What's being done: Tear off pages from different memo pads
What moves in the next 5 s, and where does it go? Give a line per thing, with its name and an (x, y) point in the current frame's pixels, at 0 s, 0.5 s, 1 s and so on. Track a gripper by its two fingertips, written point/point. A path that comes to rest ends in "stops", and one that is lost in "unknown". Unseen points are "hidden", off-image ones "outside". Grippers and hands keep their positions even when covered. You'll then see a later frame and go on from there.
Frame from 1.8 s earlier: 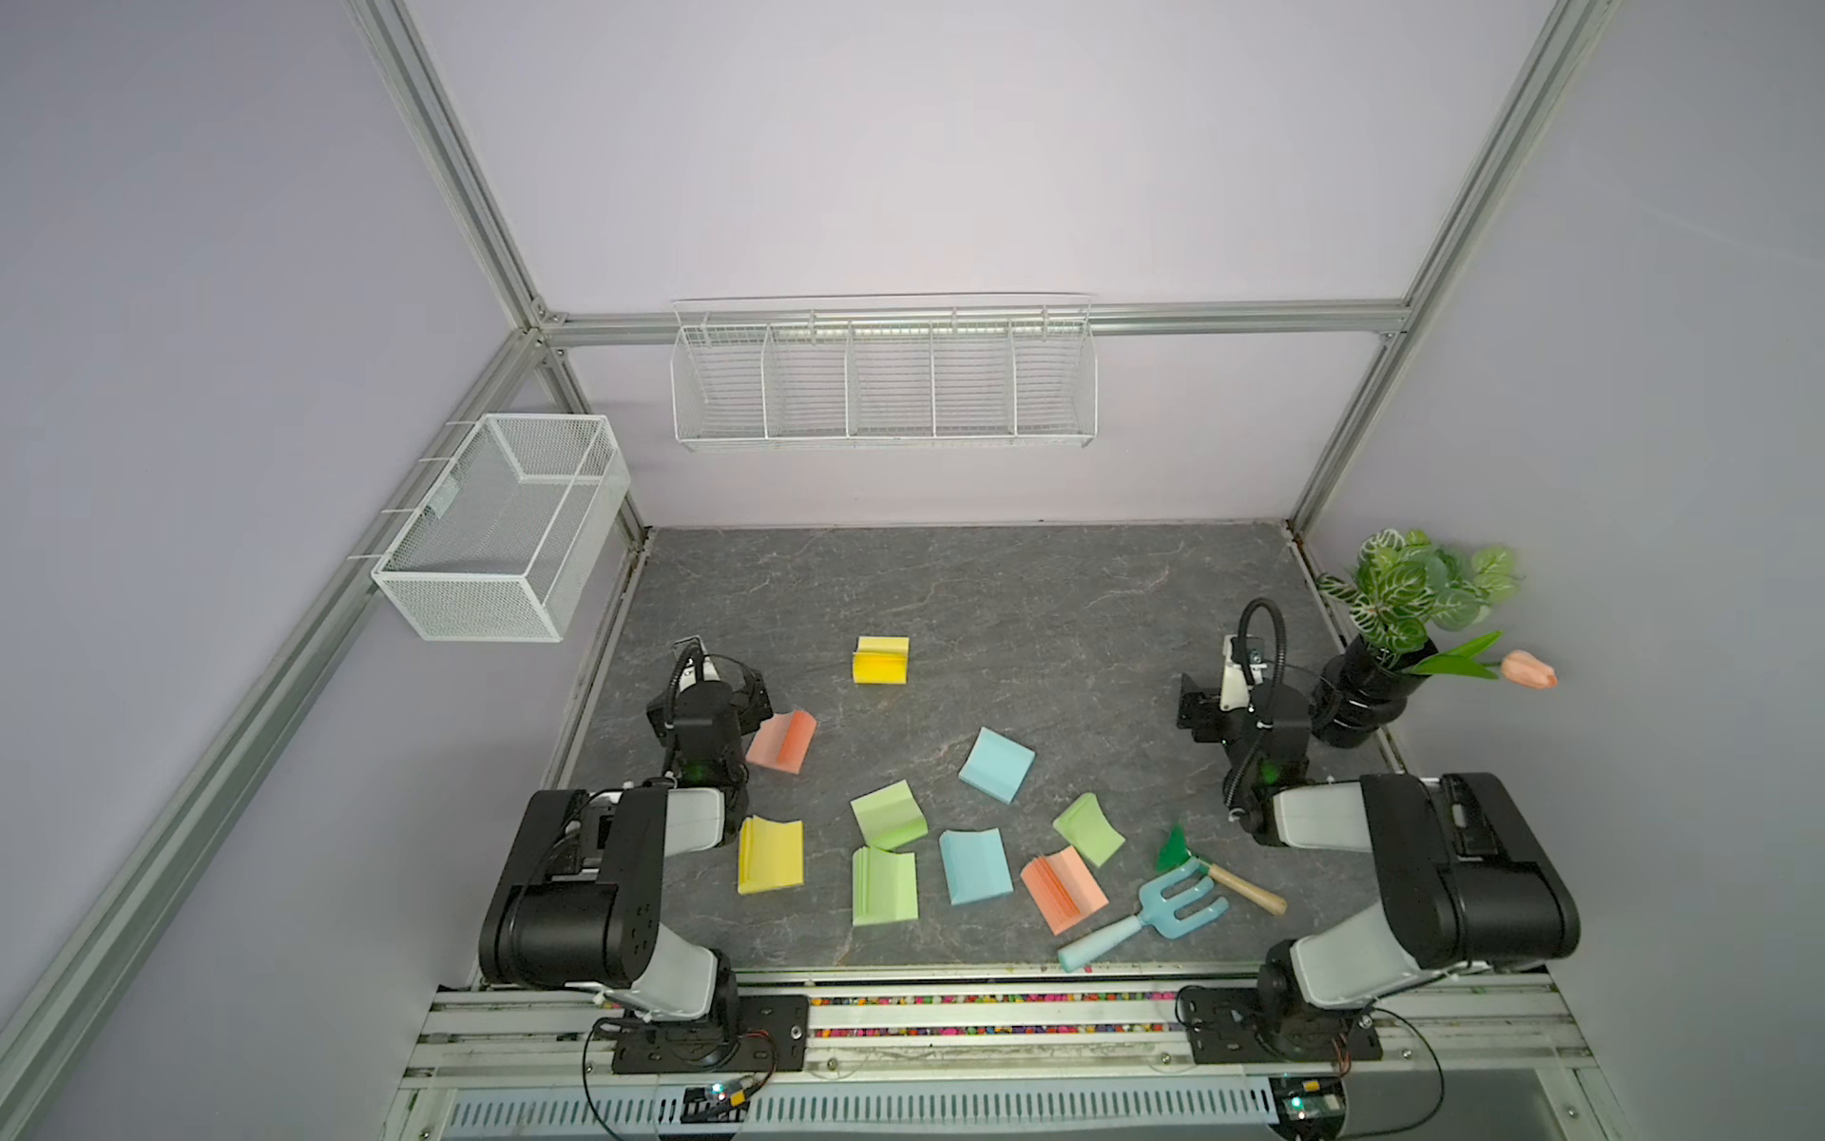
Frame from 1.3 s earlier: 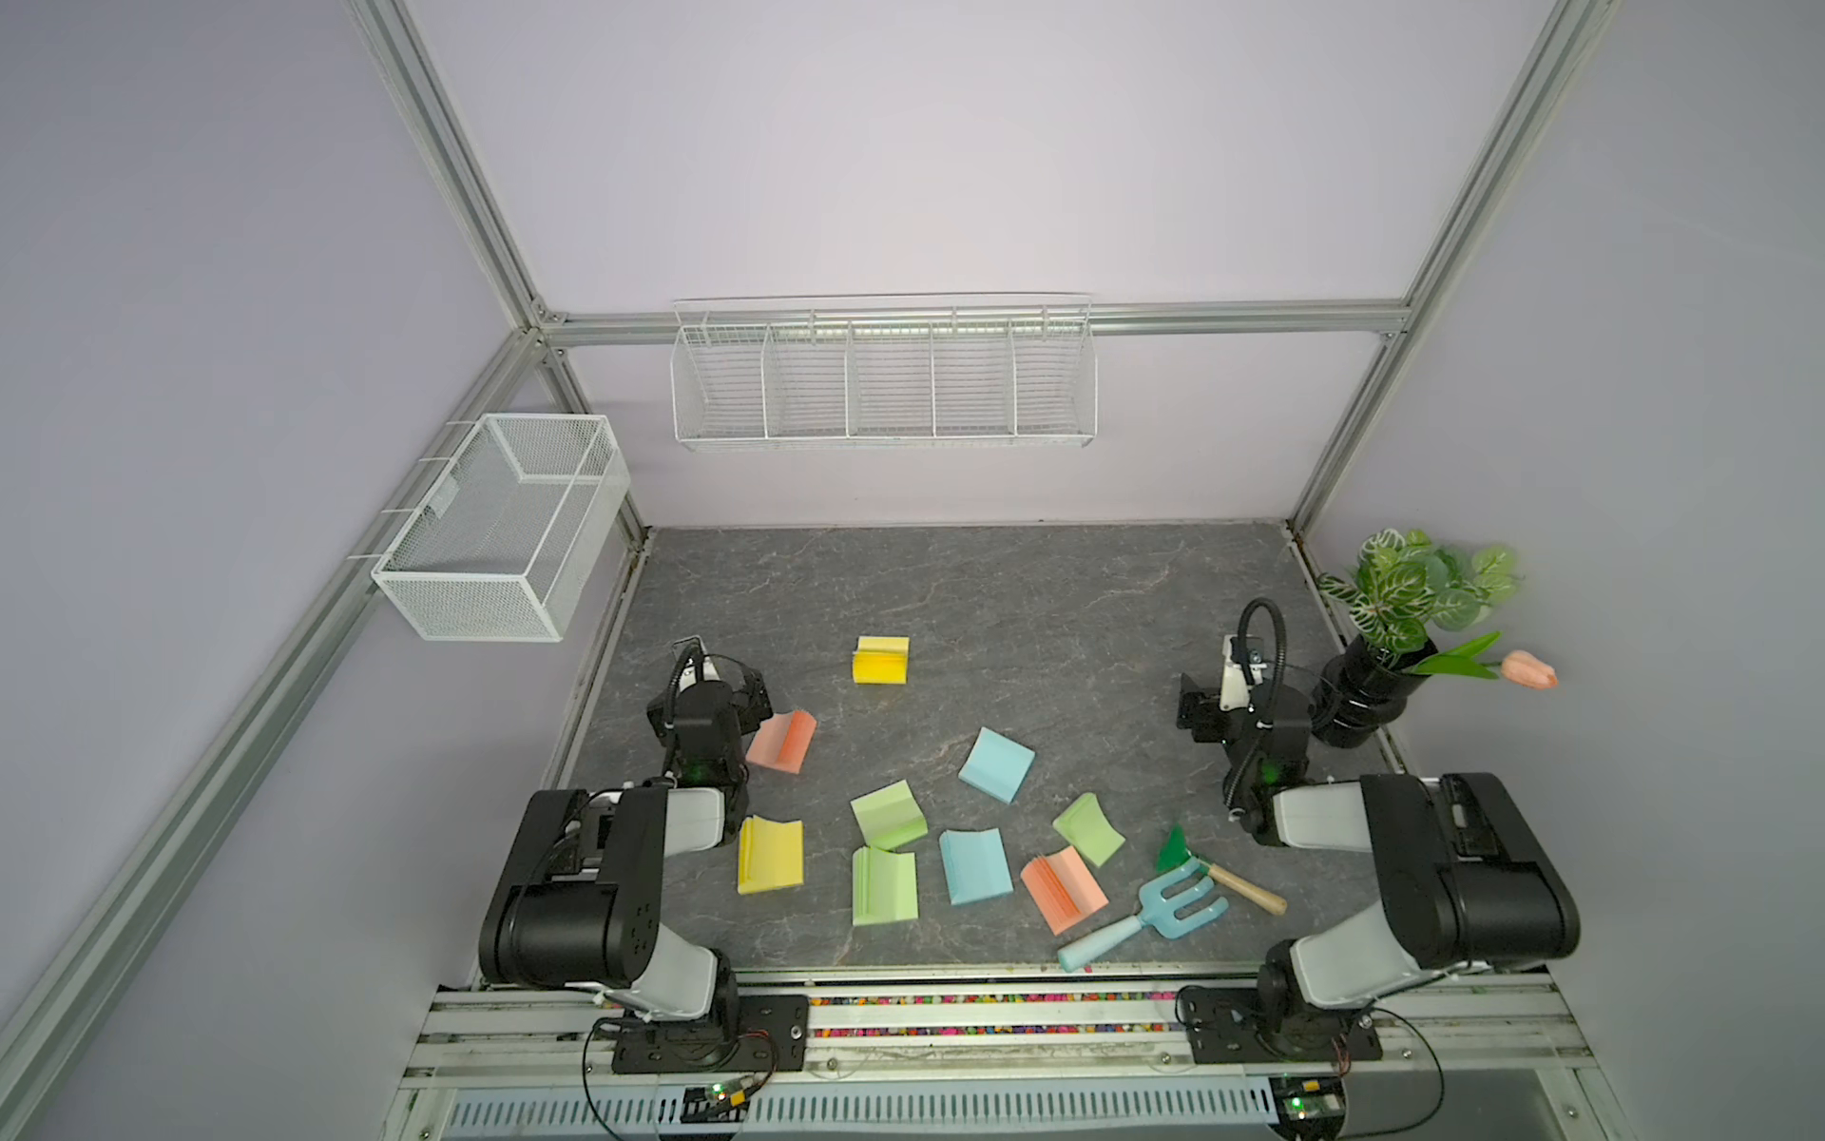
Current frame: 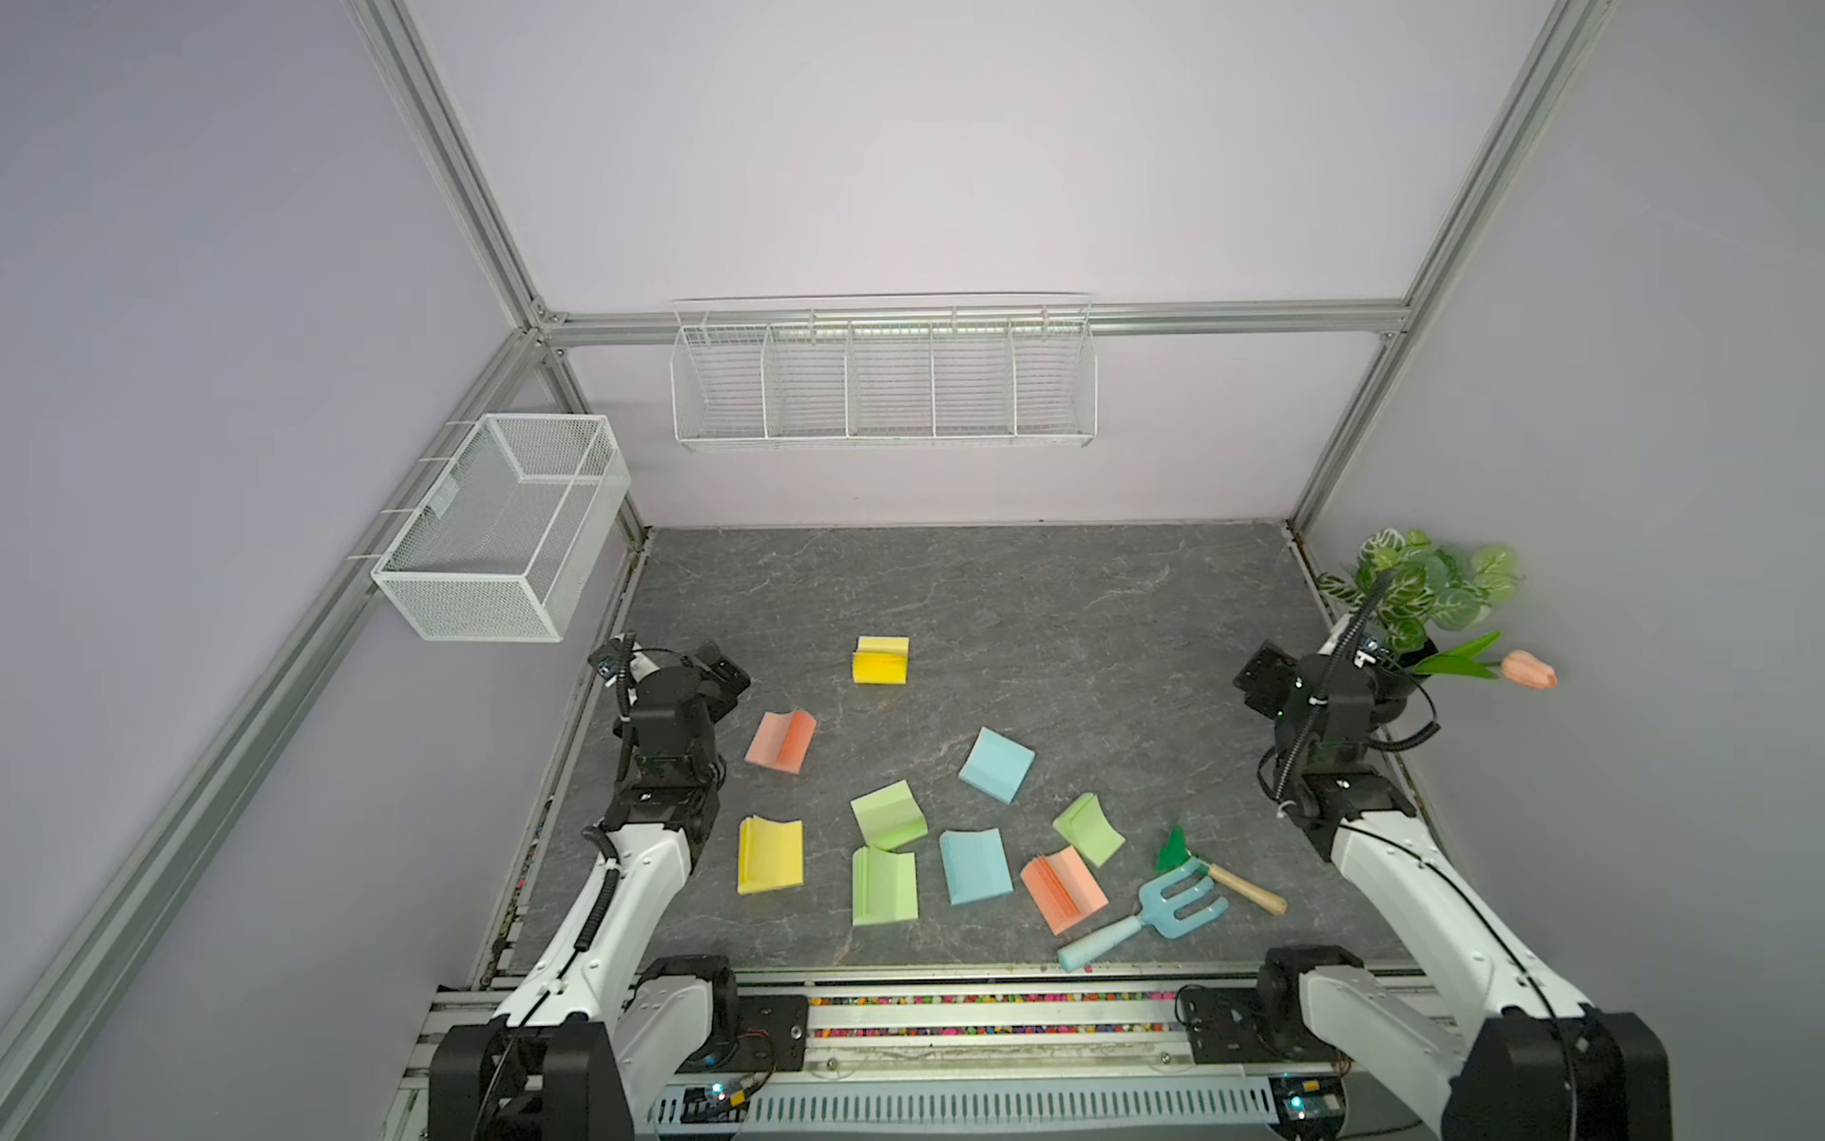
robot's left gripper: (650, 695)/(710, 645) (788, 702)/(846, 676) (772, 695)/(827, 667) (761, 711)/(817, 681) (819, 701)/(855, 685) (943, 742)/(961, 736) (967, 740)/(976, 737) (957, 731)/(966, 729) (953, 762)/(961, 759) (980, 750)/(987, 748) (973, 734)/(991, 732)
robot's right gripper: (1266, 643)/(1329, 677) (1100, 685)/(1162, 690) (1019, 787)/(1070, 755) (1009, 795)/(1053, 763) (1004, 733)/(1052, 718) (1052, 725)/(1092, 722) (1040, 733)/(1069, 732) stops

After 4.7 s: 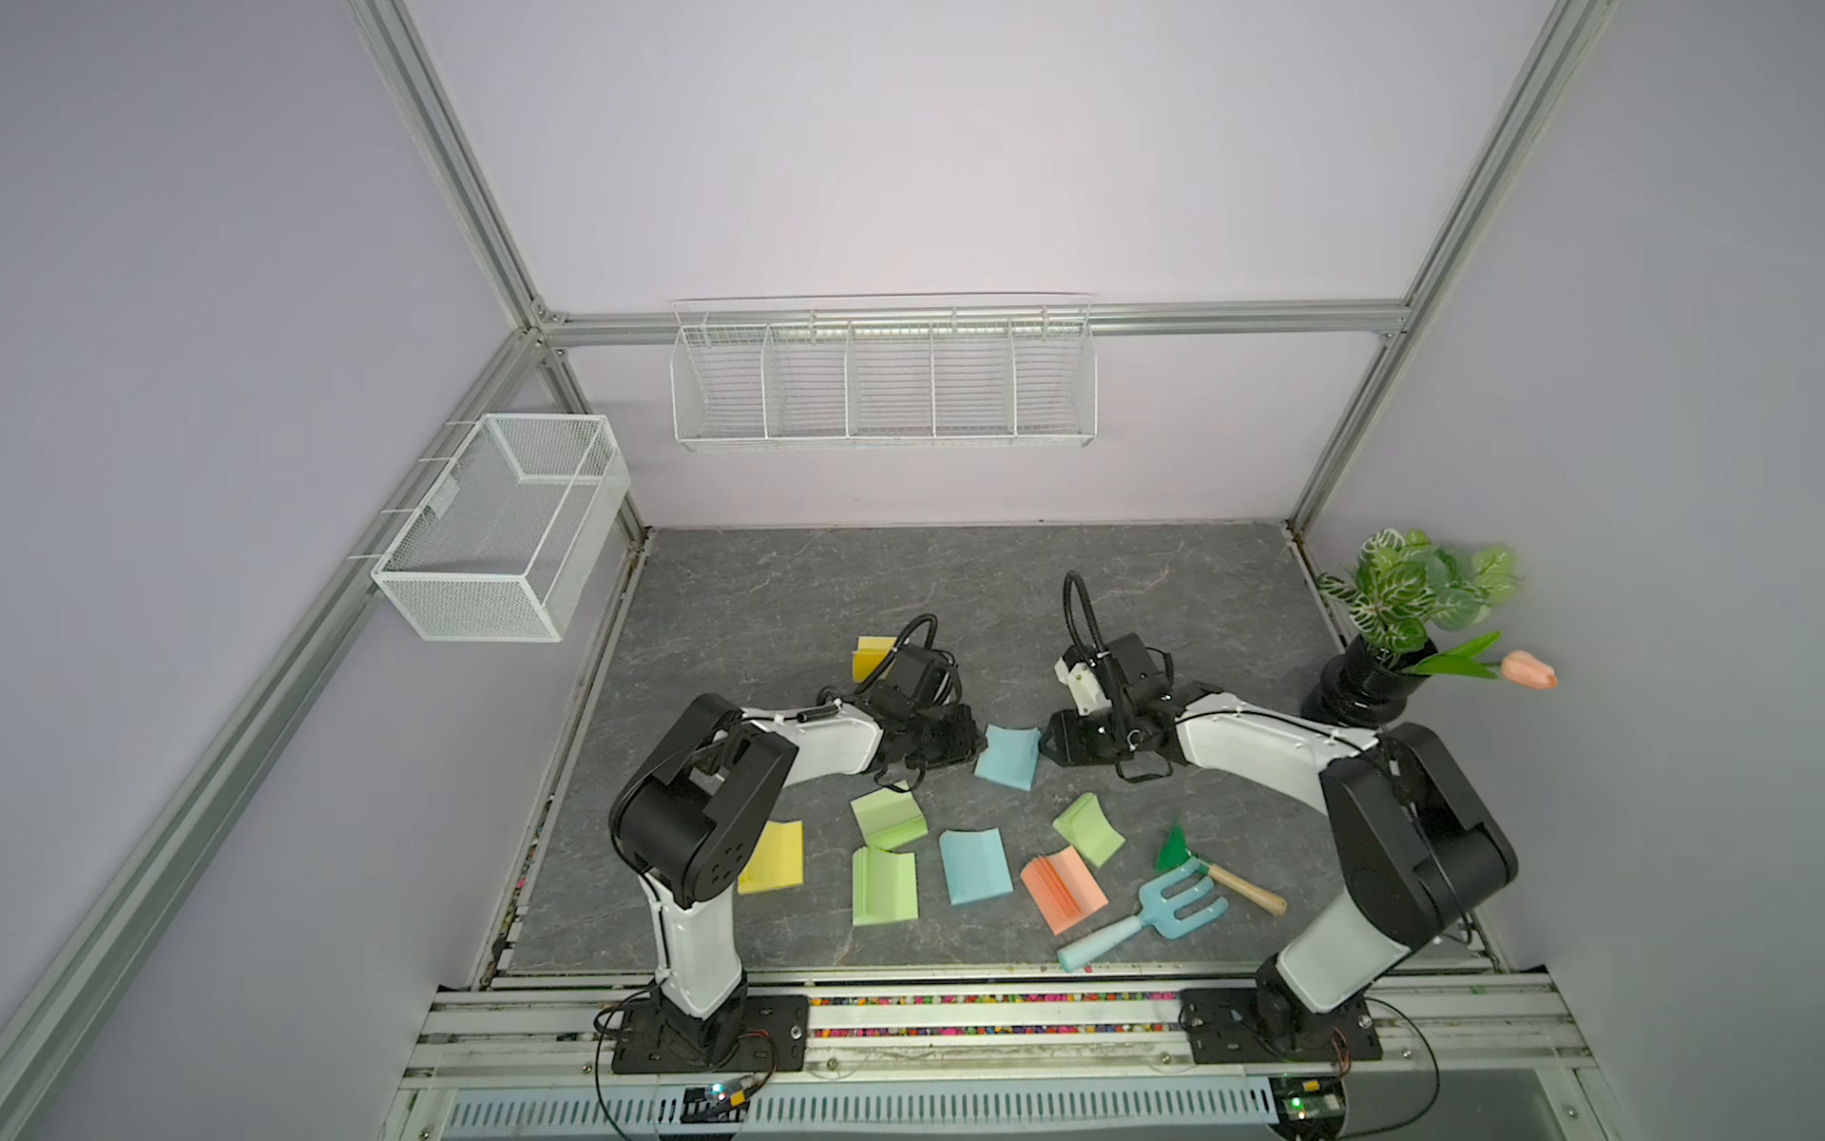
robot's left gripper: (975, 748)/(988, 745) (967, 733)/(986, 733) (962, 731)/(981, 731) (961, 732)/(981, 732) (963, 733)/(982, 733) (983, 742)/(1003, 745) (994, 752)/(1022, 758) (1002, 761)/(1020, 766) (997, 754)/(1002, 755) (1001, 753)/(1003, 754) (1008, 763)/(1010, 765)
robot's right gripper: (1040, 748)/(1062, 747) (1038, 740)/(1060, 739) (1036, 747)/(1058, 746) (1034, 746)/(1055, 746) (1031, 746)/(1054, 746) (1028, 744)/(1053, 743) (1019, 745)/(1044, 745) (1015, 746)/(1039, 745) (1029, 749)/(1058, 746) (1038, 722)/(1065, 701) (1033, 745)/(1038, 708)

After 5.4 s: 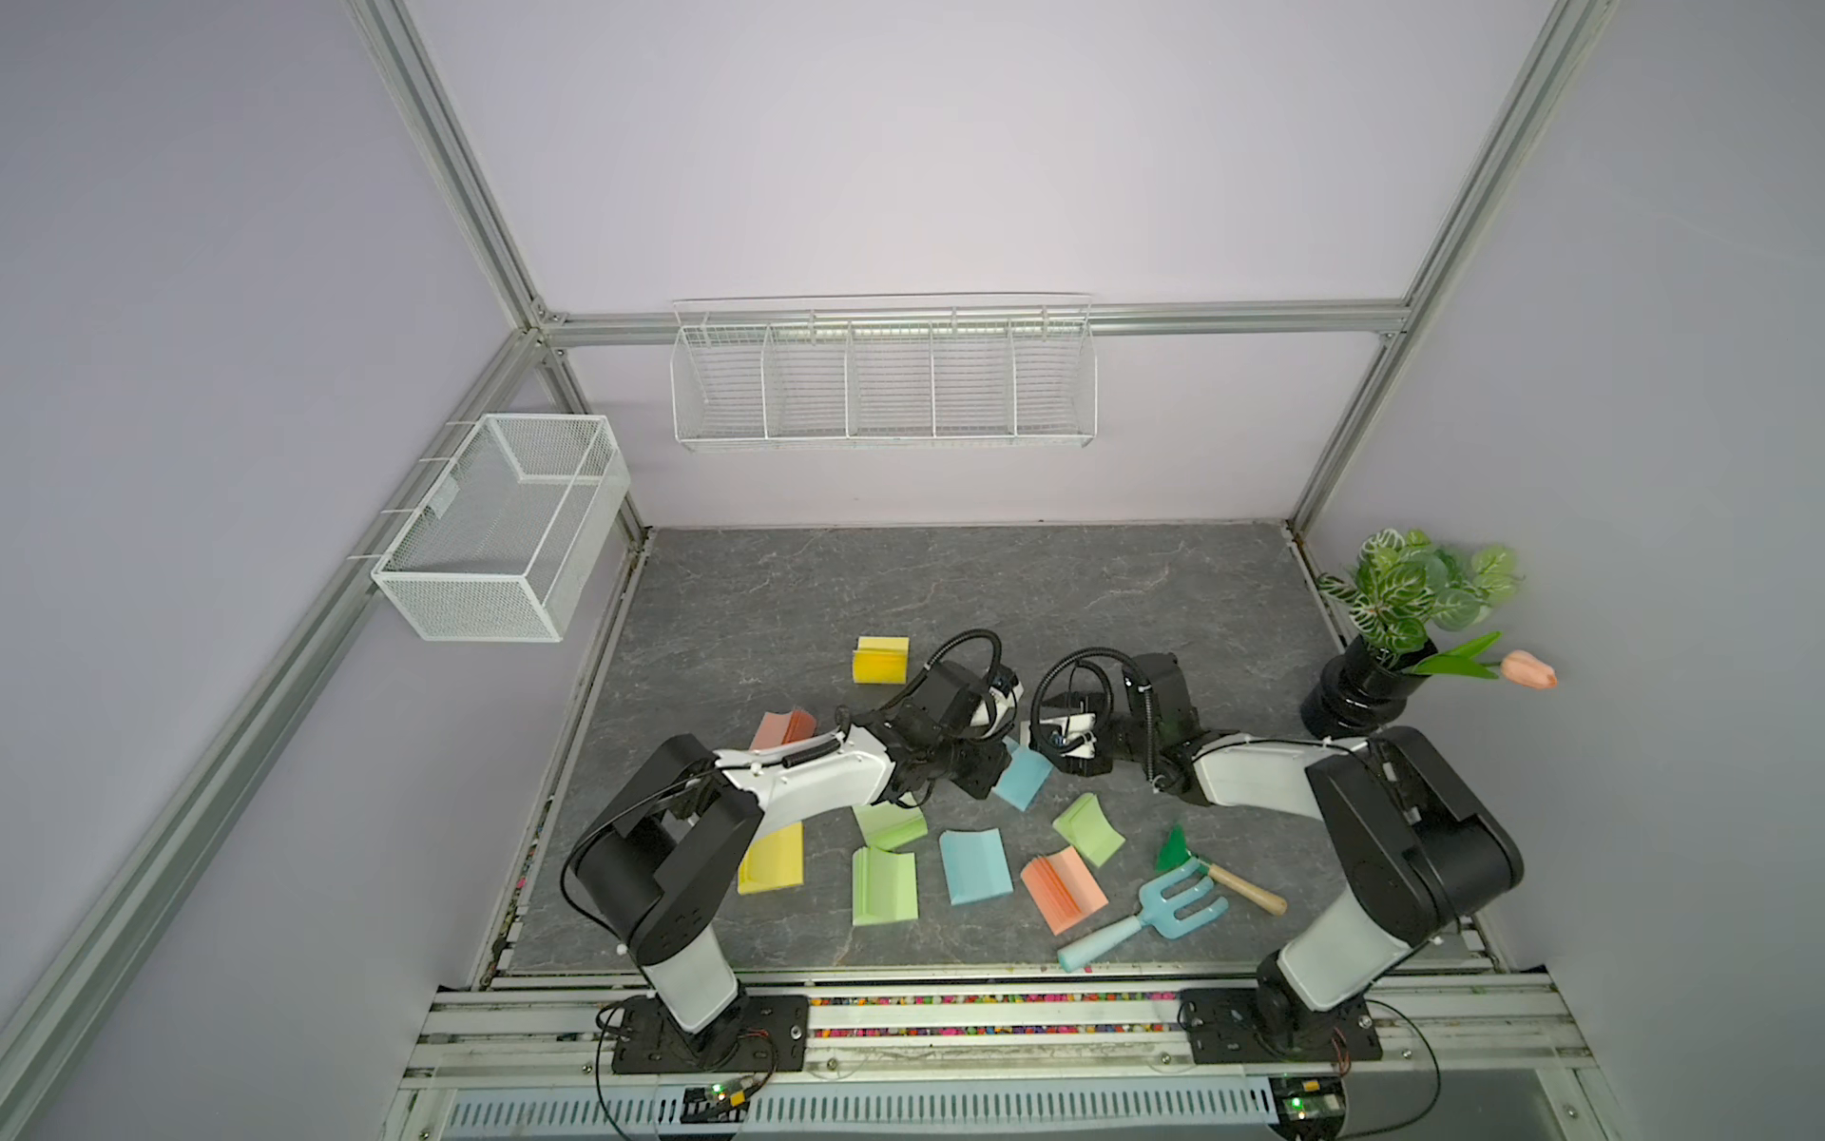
blue memo pad: (1018, 773) (1017, 764) (1016, 755) (1014, 740) (1011, 727) (1006, 721) (993, 703) (959, 697) (946, 684) (970, 669) (994, 654)
blue memo page: (1018, 773) (1015, 760) (1013, 747) (1008, 726) (1003, 707) (1001, 701) (1009, 663) (1032, 579) hidden hidden (1092, 593)
robot's left gripper: (996, 754)/(1010, 764) (917, 704)/(944, 713) (914, 702)/(940, 708) (951, 718)/(982, 734) (961, 716)/(1001, 742) (984, 732)/(988, 734) (982, 702)/(987, 703) (947, 709)/(952, 710) (928, 700)/(933, 700) (928, 702)/(933, 703) (971, 693)/(975, 694)
robot's right gripper: (1032, 746)/(1033, 705) (1018, 772)/(1010, 740) (1020, 741)/(1019, 738) (1026, 691)/(1026, 688) (1020, 701)/(1020, 697) (1018, 701)/(1018, 697) (1029, 654)/(1030, 651) (1055, 592)/(1056, 590) (1105, 608)/(1104, 604) (1104, 612)/(1102, 586) (1116, 591)/(1147, 537)

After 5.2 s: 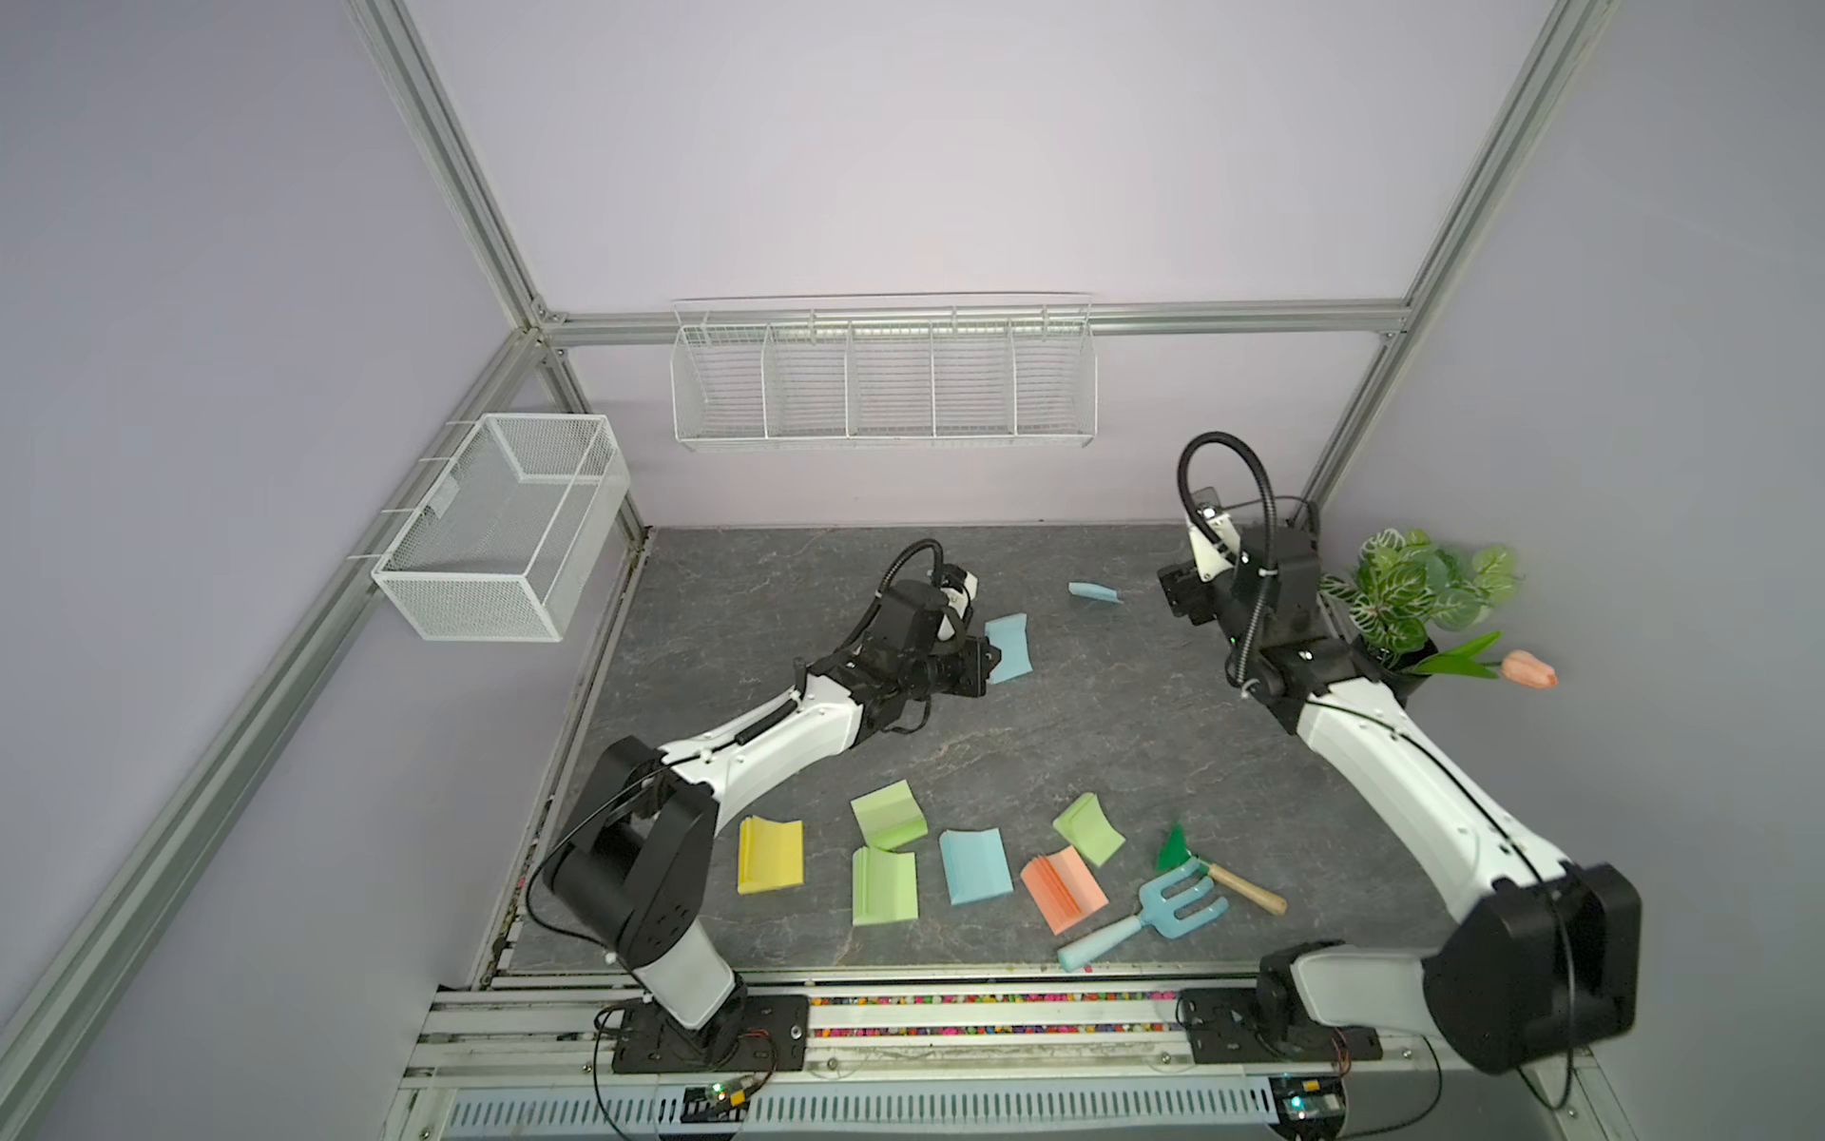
blue memo pad: (1004, 648) (1036, 615) (1029, 602) stops
robot's left gripper: (993, 656)/(998, 657) (1040, 599)/(1044, 599) (1024, 608)/(1027, 607) (1016, 604)/(1031, 601) (971, 596)/(1002, 593) (901, 642)/(936, 634) (913, 706)/(951, 705) (904, 723)/(942, 725) stops
robot's right gripper: (1170, 559)/(1239, 532) (1183, 667)/(1246, 677) (1162, 673)/(1216, 687) (1158, 672)/(1213, 685) (1143, 693)/(1198, 707) (1088, 785)/(1145, 786) (1078, 842)/(1130, 846) (1050, 817)/(1096, 812) (1032, 775)/(1077, 758) (1104, 843)/(1140, 835) (1086, 849)/(1115, 843)

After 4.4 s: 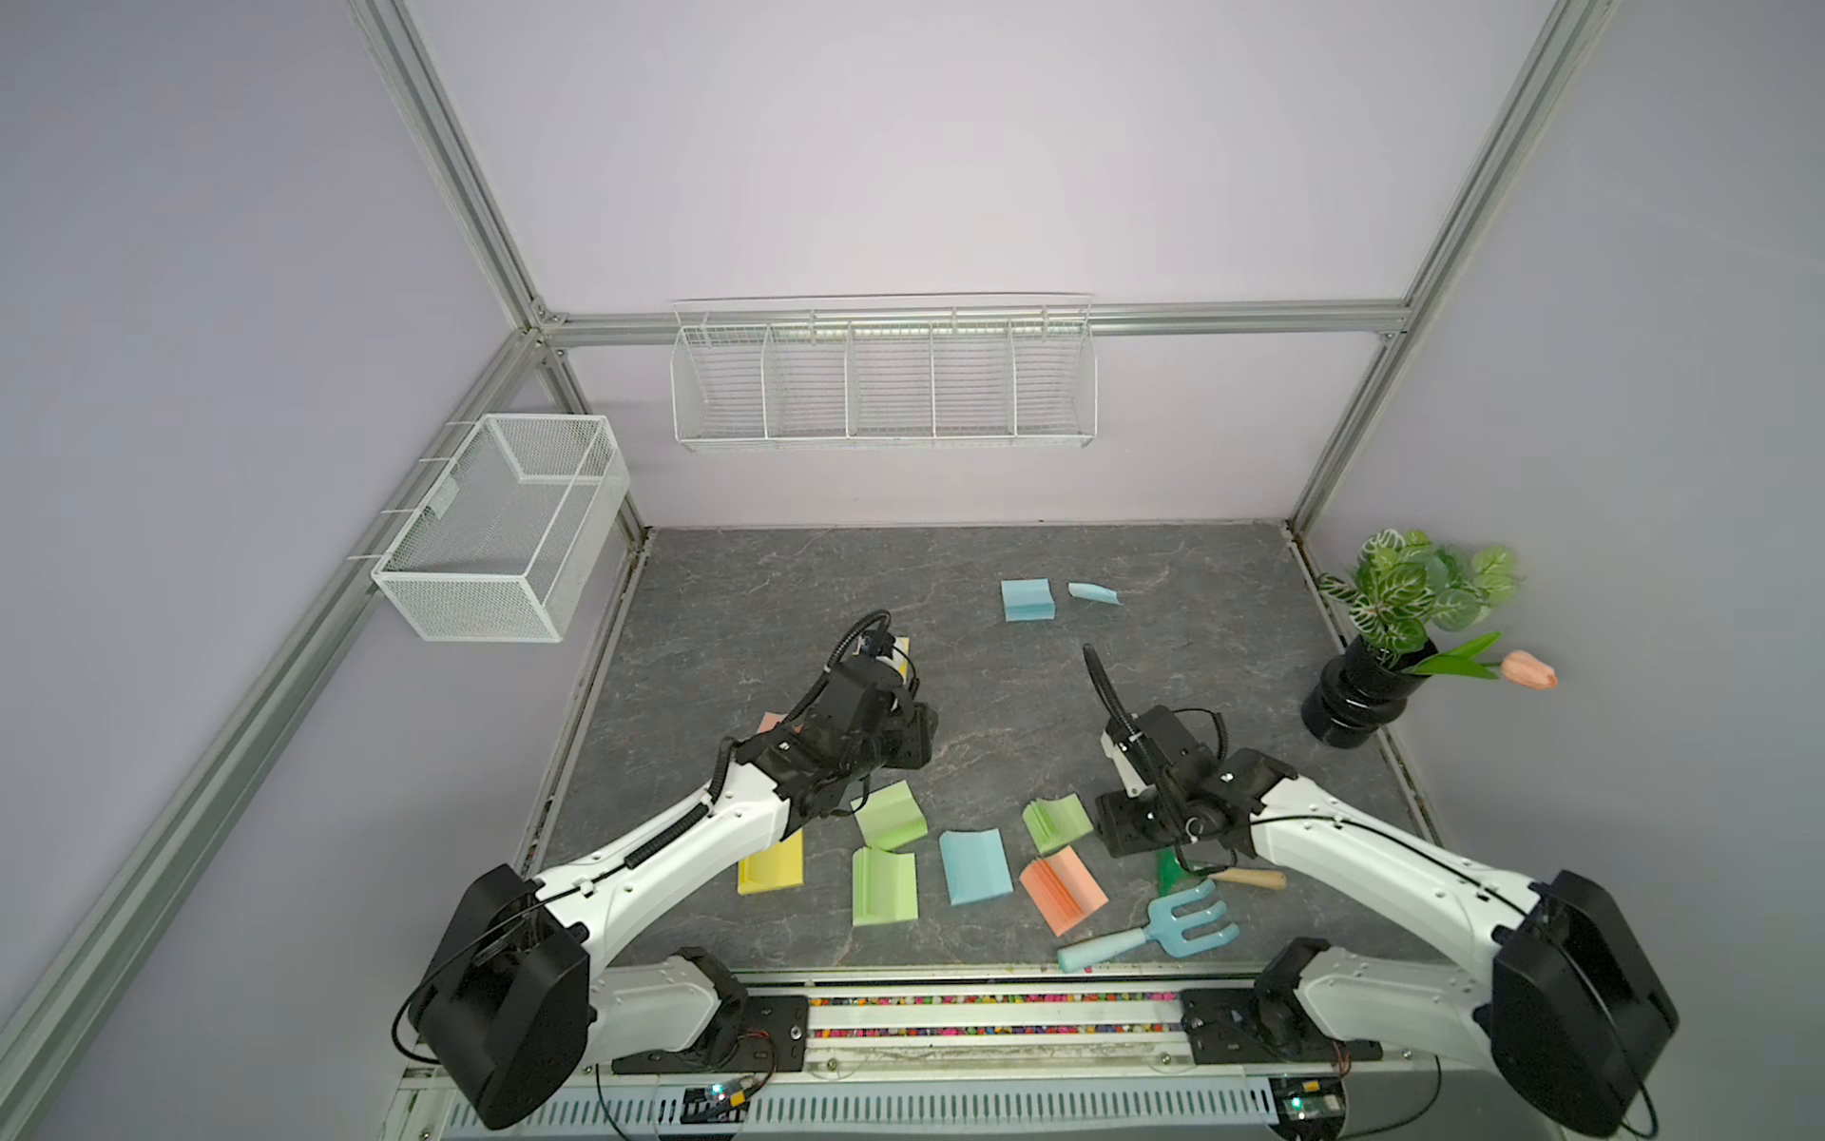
green memo pad: (1058, 822) (1058, 822) (1035, 796) (1027, 756) (1010, 754) stops
robot's left gripper: (897, 718)/(936, 719) (896, 719)/(934, 721) (895, 719)/(933, 720) (895, 717)/(931, 719) (900, 723)/(935, 724) (935, 747)/(967, 750) (972, 761)/(1002, 767) (970, 762)/(999, 768) (957, 759)/(987, 764) (951, 756)/(981, 760) (926, 727)/(959, 731)
robot's right gripper: (1098, 829)/(1137, 820) (1093, 854)/(1123, 848) (1045, 823)/(1074, 817) (1050, 781)/(1081, 771) (1036, 745)/(1066, 737) (1012, 735)/(1042, 727) (1038, 732)/(1072, 729) (1037, 732)/(1072, 729) (1037, 733)/(1071, 730) (1018, 751)/(1052, 740) (998, 748)/(1030, 726)

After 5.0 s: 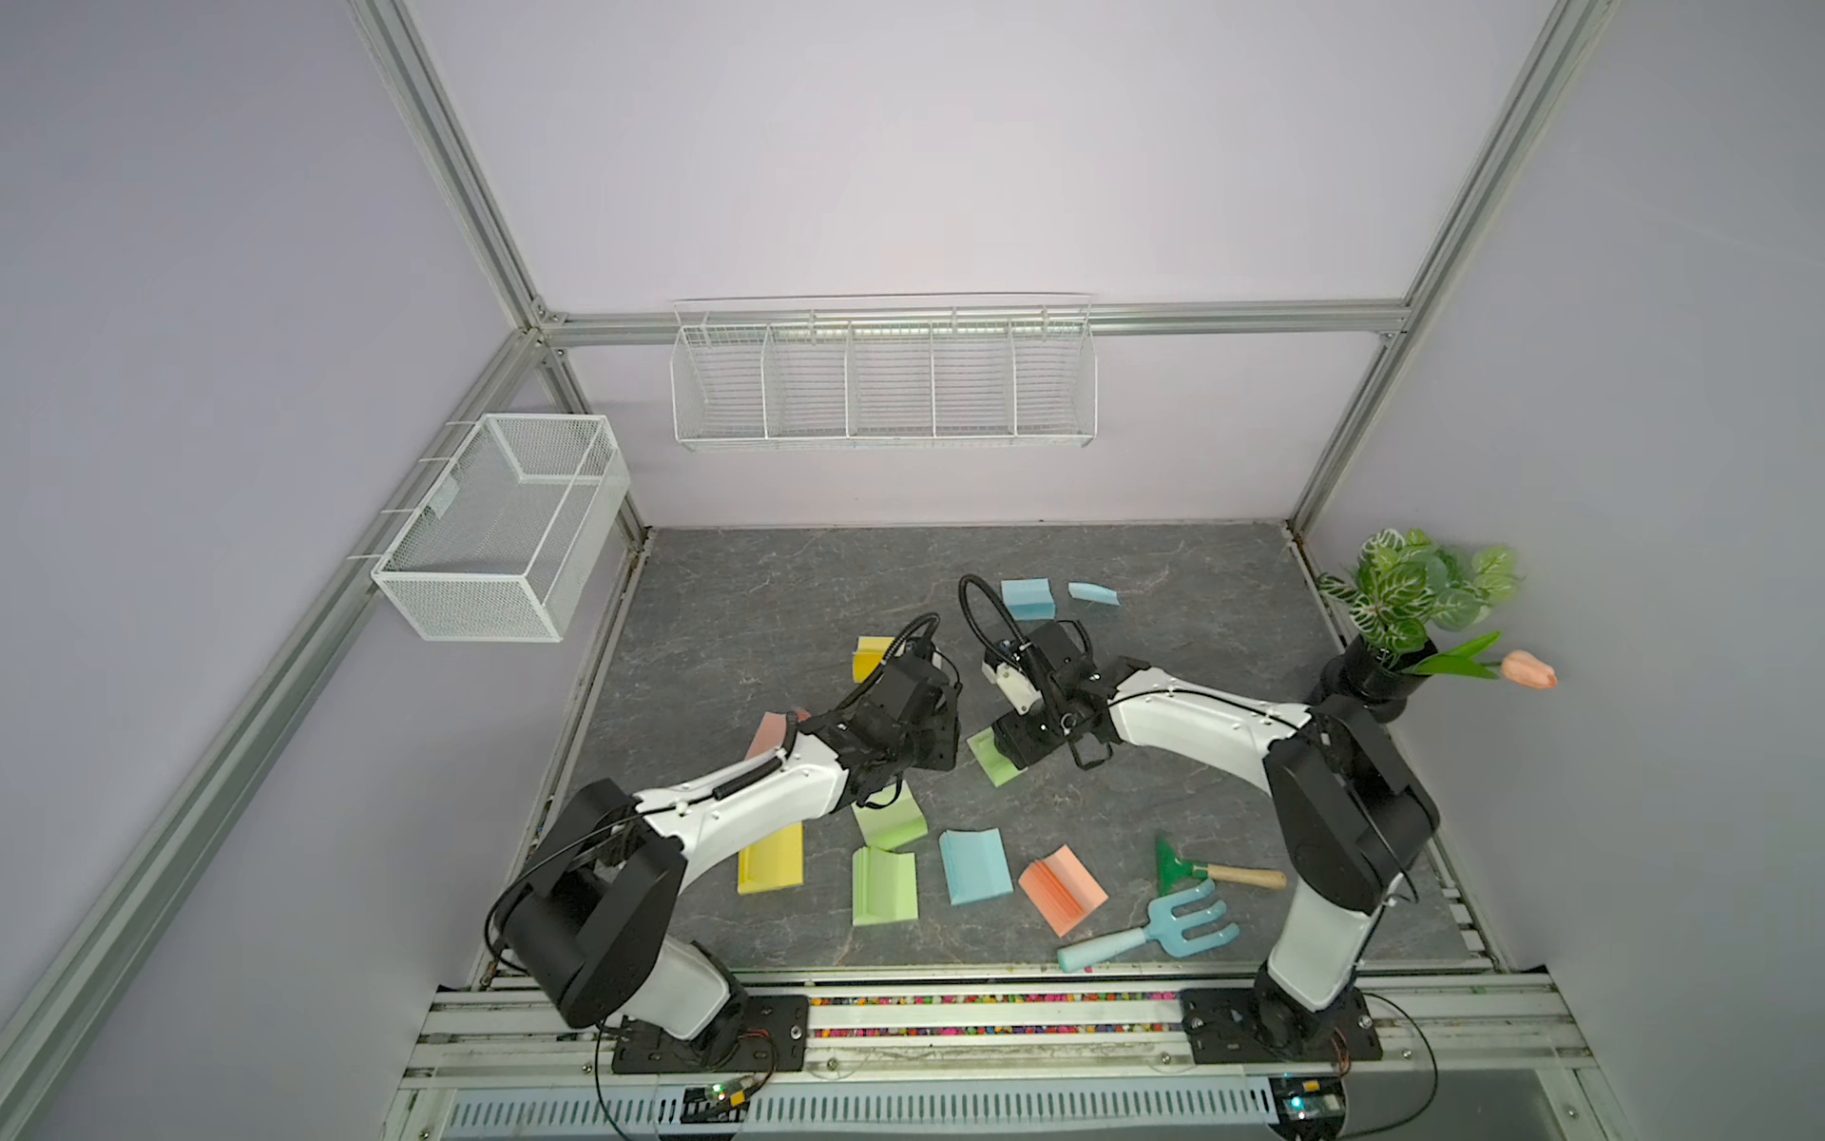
robot's left gripper: (926, 727)/(959, 731) (882, 712)/(919, 712) (868, 712)/(906, 710) (867, 711)/(905, 708) (901, 720)/(938, 722) (949, 722)/(982, 736) (952, 722)/(983, 739) (958, 734)/(987, 749) (940, 729)/(975, 750) (938, 728)/(971, 749) (961, 742)/(964, 744)
robot's right gripper: (998, 748)/(1030, 726) (1005, 768)/(1027, 735) (995, 759)/(1005, 725) (995, 752)/(995, 749) (1003, 709)/(1003, 707) (1001, 725)/(1001, 722) stops

